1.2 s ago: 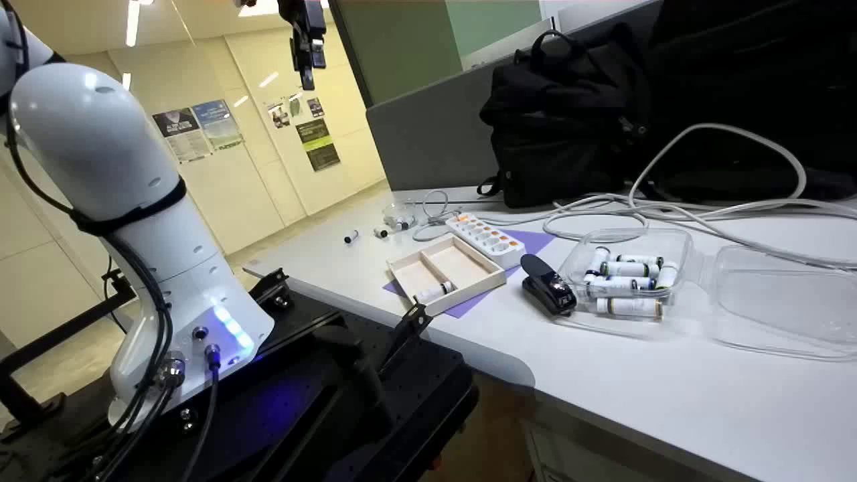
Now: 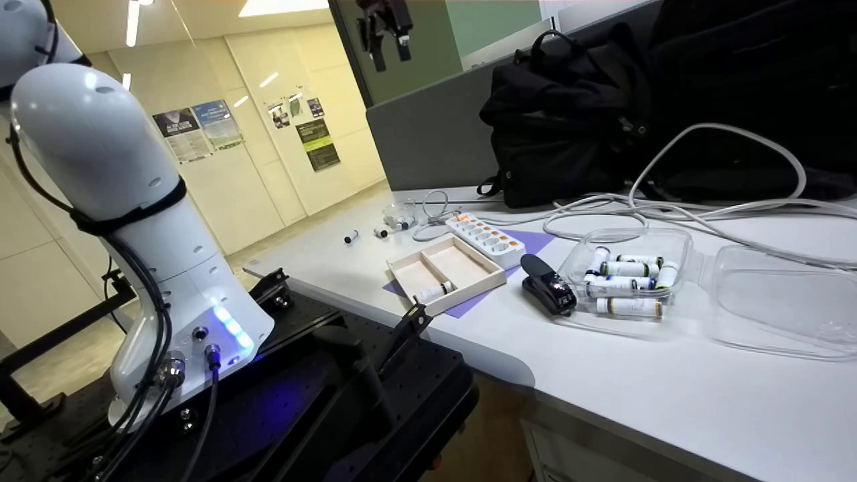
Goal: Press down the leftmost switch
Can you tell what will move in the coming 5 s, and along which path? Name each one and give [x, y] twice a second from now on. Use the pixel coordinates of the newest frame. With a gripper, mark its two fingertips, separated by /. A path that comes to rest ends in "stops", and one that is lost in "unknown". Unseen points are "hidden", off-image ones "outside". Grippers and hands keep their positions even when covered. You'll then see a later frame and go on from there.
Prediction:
gripper: [407, 59]/[383, 70] [433, 74]/[410, 78] [432, 70]/[409, 74] [447, 134]/[431, 128] [448, 183]/[443, 180] [454, 185]/[454, 185] [454, 185]/[454, 185] [459, 182]/[459, 182] [464, 190]/[464, 190] [464, 202]/[464, 202] [464, 211]/[464, 211]

